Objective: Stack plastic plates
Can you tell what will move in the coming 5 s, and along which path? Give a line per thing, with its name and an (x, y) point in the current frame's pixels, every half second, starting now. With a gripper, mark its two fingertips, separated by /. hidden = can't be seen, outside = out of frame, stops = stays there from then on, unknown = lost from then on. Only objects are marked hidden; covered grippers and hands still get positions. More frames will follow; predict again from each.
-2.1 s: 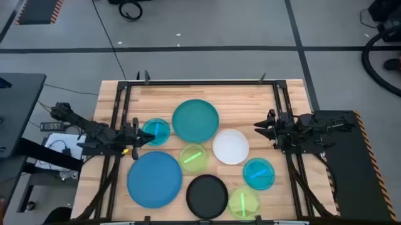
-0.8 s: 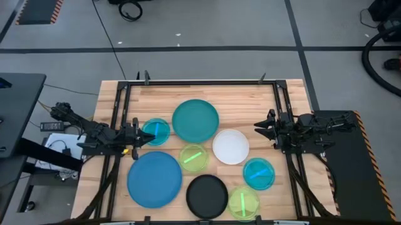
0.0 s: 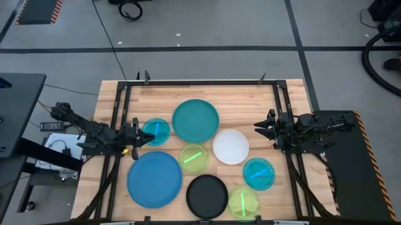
robot's left gripper: (155, 136)/(156, 138) (155, 134)/(155, 136) (154, 132)/(154, 134) (154, 132)/(154, 134) (154, 132)/(154, 133) (155, 135)/(155, 136) (164, 144)/(164, 146) (166, 152)/(166, 154) (166, 153)/(166, 156) (167, 148)/(167, 154) (167, 147)/(167, 152)
robot's right gripper: (254, 130)/(254, 125) (254, 130)/(254, 125) (255, 124)/(255, 119) (265, 113)/(265, 108) (258, 111)/(259, 107) (245, 114)/(246, 109) (222, 124)/(224, 119) (201, 139)/(203, 133) (193, 153)/(194, 147) (200, 172)/(201, 167) (198, 169)/(199, 164)

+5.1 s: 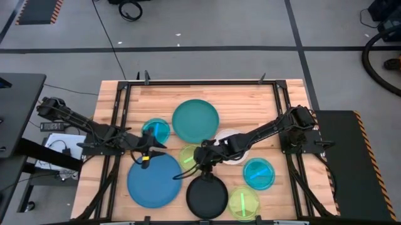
robot's left gripper: (167, 149)/(166, 155) (163, 158)/(162, 163) (163, 158)/(162, 163) (161, 155)/(159, 161) (160, 150)/(159, 155) stops
robot's right gripper: (196, 169)/(196, 163) (189, 167)/(189, 161) (200, 149)/(200, 144) (204, 143)/(204, 138) (209, 140)/(208, 135) (208, 135)/(208, 130) (214, 103)/(216, 101) (208, 105)/(211, 102) (209, 110)/(212, 107) (207, 110)/(210, 108) (211, 107)/(212, 106)

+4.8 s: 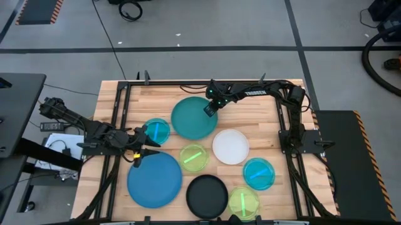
large teal plate: (194, 118) (194, 120) (190, 118) (184, 129) (179, 144) (176, 154) (171, 162) (167, 168) (163, 173) (159, 178) (158, 178)
robot's left gripper: (161, 147)/(160, 152) (161, 147)/(160, 152) (161, 147)/(160, 152) (160, 147)/(160, 153) (158, 154)/(156, 159) (155, 163)/(152, 168) stops
robot's right gripper: (210, 108)/(212, 106) (209, 106)/(210, 106) (204, 102)/(205, 102) (197, 112)/(197, 112) (192, 125)/(192, 125) (190, 134)/(190, 133) (187, 139)/(187, 138) (171, 149)/(171, 148) (169, 152)/(170, 152) (168, 154)/(169, 153) (167, 156)/(168, 152)

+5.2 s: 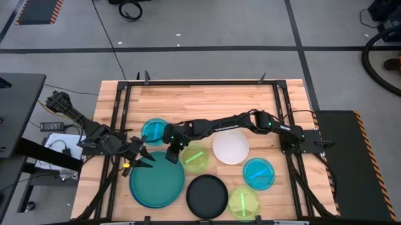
robot's left gripper: (155, 161)/(153, 167) (155, 161)/(152, 166) (154, 161)/(152, 166) (154, 160)/(152, 166) (154, 160)/(152, 166) (157, 153)/(156, 158) (158, 144)/(158, 149) (158, 145)/(159, 149) stops
robot's right gripper: (167, 156)/(169, 151) (177, 147)/(177, 142) (179, 150)/(179, 144) (191, 172)/(189, 167) (200, 176)/(199, 171) (210, 171)/(209, 167) (217, 169)/(216, 166) (223, 167)/(222, 161) (227, 168)/(226, 161) (223, 174)/(223, 168) (218, 179)/(219, 172)

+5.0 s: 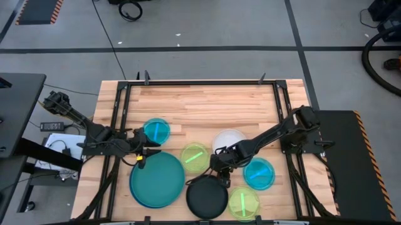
black plate: (207, 197) (207, 197) (208, 196) (208, 194) (208, 192) (207, 191) (199, 179) (188, 176) (178, 173) (170, 166) (170, 166)
robot's left gripper: (161, 146)/(161, 151) (161, 146)/(161, 151) (161, 146)/(161, 151) (161, 146)/(161, 151) (161, 146)/(161, 151) (161, 147)/(161, 152) (163, 148)/(163, 154) (164, 149)/(164, 155) (158, 158)/(158, 164) (155, 154)/(157, 158) (155, 150)/(158, 153)
robot's right gripper: (218, 179)/(219, 172) (216, 180)/(217, 174) (216, 181)/(217, 175) (213, 177)/(215, 173) (212, 176)/(212, 176) (211, 172)/(211, 172) (205, 161)/(205, 160) (197, 153)/(197, 152) (180, 153)/(180, 153) (175, 147)/(175, 147) (175, 144)/(175, 144)

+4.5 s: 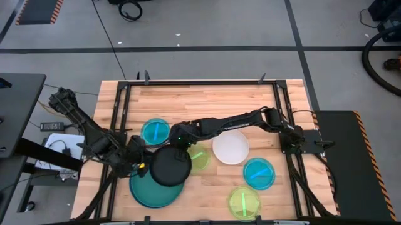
black plate: (170, 166) (170, 166) (169, 166) (166, 170) (159, 178) (156, 183) stops
robot's left gripper: (155, 154)/(157, 158) (155, 150)/(158, 153) (155, 152)/(157, 154) (155, 154)/(155, 155) (147, 165)/(147, 165) (146, 167)/(146, 168) (142, 161)/(146, 166) (150, 154)/(153, 160) (152, 155)/(155, 161) (152, 156)/(155, 162) (151, 160)/(154, 165)
robot's right gripper: (175, 147)/(175, 147) (175, 144)/(175, 144) (174, 145)/(175, 144) (173, 149)/(174, 143) (186, 152)/(187, 142) (197, 157)/(198, 148) (199, 157)/(200, 147) (212, 146)/(213, 138) (223, 136)/(226, 129) (231, 133)/(233, 126) (232, 132)/(234, 126)

